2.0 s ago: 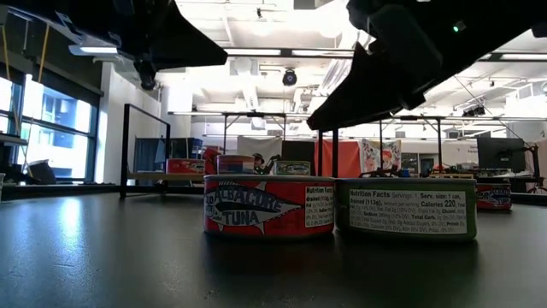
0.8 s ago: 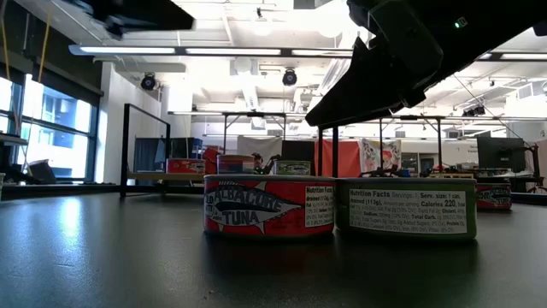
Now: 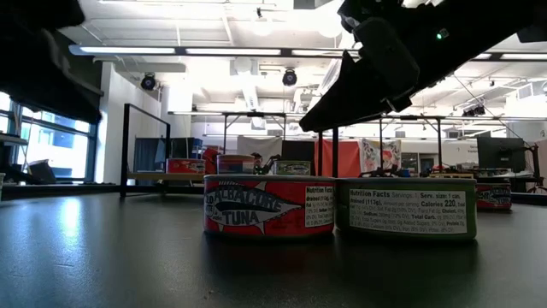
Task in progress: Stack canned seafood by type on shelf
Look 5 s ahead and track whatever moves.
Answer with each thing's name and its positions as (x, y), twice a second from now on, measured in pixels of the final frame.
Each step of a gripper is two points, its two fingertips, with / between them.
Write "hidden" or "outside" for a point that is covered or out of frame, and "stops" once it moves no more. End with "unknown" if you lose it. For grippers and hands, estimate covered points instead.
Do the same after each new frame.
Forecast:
green tuna can with gold lid: hidden hidden hidden hidden hidden hidden (400, 178) (368, 176) (343, 174) (341, 174) (358, 175)
left gripper: (100, 117)/(96, 122) (171, 118)/(167, 124) (192, 112)/(188, 119) (200, 111)/(196, 120) (206, 113)/(202, 121) (208, 108)/(204, 116) (214, 98)/(209, 105) (228, 92)/(224, 102) (250, 90)/(245, 101) (329, 111)/(310, 122) (363, 151)/(337, 153)
right gripper: (299, 123)/(304, 131) (304, 124)/(309, 131) (383, 125)/(389, 129) (436, 164)/(442, 164) (425, 183)/(433, 181) (427, 183)/(439, 182) (404, 171)/(412, 174) (391, 146)/(405, 151) (391, 113)/(418, 119) (420, 121)/(431, 127) (427, 119)/(432, 125)

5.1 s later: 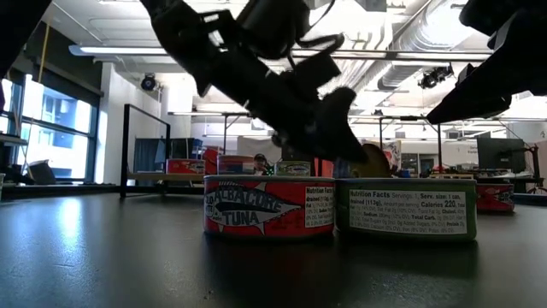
green tuna can with gold lid: (362, 175) (351, 163) (340, 151) (282, 87) (261, 60) (264, 85) (267, 115) (269, 137) (274, 148) (279, 158) (282, 166)
left gripper: (368, 160)/(340, 159) (355, 148)/(329, 149) (343, 135)/(318, 139) (268, 64)/(256, 86) (242, 33)/(232, 65) (247, 58)/(237, 87) (252, 87)/(243, 114) (257, 108)/(249, 133) (248, 110)/(240, 135) (240, 112)/(232, 138) (235, 117)/(228, 143)
right gripper: (426, 117)/(432, 124) (424, 113)/(429, 120) (422, 109)/(426, 115) (336, 73)/(339, 87) (277, 56)/(285, 87) (262, 58)/(266, 95) (265, 84)/(260, 118) (268, 122)/(260, 156) (274, 131)/(274, 161) (280, 140)/(288, 167) (282, 149)/(297, 170)

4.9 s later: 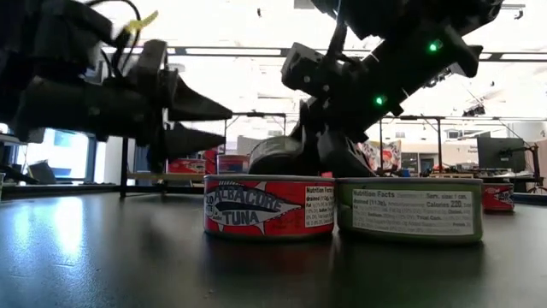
green tuna can with gold lid: (283, 167) (280, 164) (277, 160) (278, 152) (287, 130) (286, 150) (290, 158) (295, 166) stops
green can with nutrition label: (409, 210) (418, 212) (425, 213) stops
left gripper: (232, 114)/(226, 140) (247, 130)/(238, 155) (258, 143)/(249, 166) (262, 136)/(256, 156) (284, 119)/(275, 125) (287, 147)/(276, 139) (293, 155)/(281, 149) (298, 163)/(285, 159) (292, 157)/(281, 154) (268, 130)/(261, 126) (258, 111)/(250, 110)
right gripper: (285, 147)/(299, 171) (273, 157)/(287, 166) (268, 163)/(281, 159) (308, 150)/(313, 143) (387, 123)/(391, 130) (409, 125)/(408, 138) (409, 125)/(407, 138) (408, 125)/(406, 138) (407, 124)/(405, 137) (405, 123)/(404, 135) (398, 122)/(397, 133)

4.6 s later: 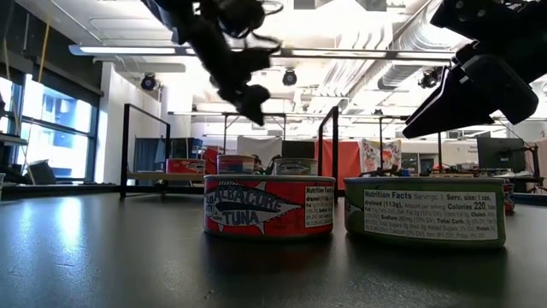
blue Wild Planet can: hidden hidden hidden hidden hidden hidden hidden hidden hidden (91, 188) (115, 188)
left gripper: (263, 125)/(257, 121) (256, 108)/(249, 108) (250, 91)/(240, 94) (243, 74)/(232, 81) outside outside outside (92, 128)/(84, 133) outside (111, 155)/(117, 152) (105, 169)/(128, 160)
right gripper: (405, 122)/(403, 135) (396, 122)/(396, 133) (386, 122)/(388, 130) (377, 121)/(380, 127) (367, 133)/(371, 139) (358, 145)/(362, 151) (350, 155)/(354, 161) (347, 157)/(351, 163) stops

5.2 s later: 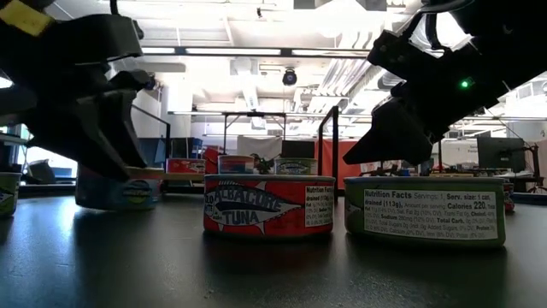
blue Wild Planet can: (119, 187) (112, 188) (118, 188) (148, 185) (180, 173) (183, 167) (183, 173) (187, 183) (186, 190) (178, 191) (173, 190)
left gripper: (127, 180)/(146, 169) (133, 149)/(145, 142) (115, 183)/(133, 171) (142, 171)/(152, 163) (176, 147)/(182, 141) (180, 125)/(185, 119) (165, 142)/(170, 136) (143, 185)/(150, 178) (131, 197)/(138, 191) (133, 165)/(140, 160) (144, 147)/(150, 142)
right gripper: (344, 157)/(348, 163) (344, 157)/(348, 163) (344, 157)/(348, 163) (337, 153)/(341, 160) (309, 139)/(313, 145) (268, 125)/(273, 139) (248, 135)/(253, 149) (243, 159)/(248, 166) (235, 174)/(241, 177) (225, 176)/(231, 180) (220, 177)/(227, 181)

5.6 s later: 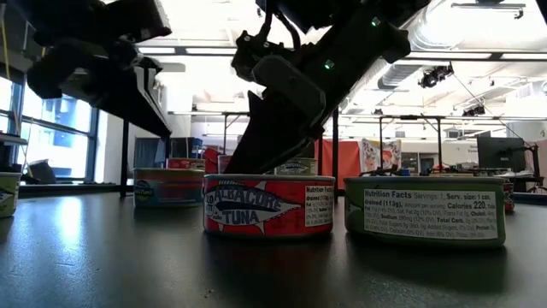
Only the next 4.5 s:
blue Wild Planet can: (169, 188) (173, 188) (175, 188) (190, 169) (189, 167) (191, 170) (191, 170) (214, 171) (206, 156) (227, 130)
red albacore tuna can: (269, 207) (269, 207) (269, 207) (260, 208) (250, 210) stops
left gripper: (166, 138)/(171, 133) (153, 186)/(167, 173) (168, 176)/(174, 169) (191, 134)/(197, 129) (196, 124)/(201, 119) (191, 131)/(200, 125) (200, 171)/(205, 161) (203, 169)/(208, 161) (196, 157)/(198, 145) (214, 126)/(220, 115)
right gripper: (220, 177)/(227, 181) (213, 165)/(218, 173) (201, 128)/(197, 146) (209, 144)/(224, 171) (214, 147)/(220, 174) (205, 164)/(209, 181) (205, 164)/(209, 181) (238, 173)/(246, 182) (363, 178)/(385, 182) (381, 183)/(398, 187)

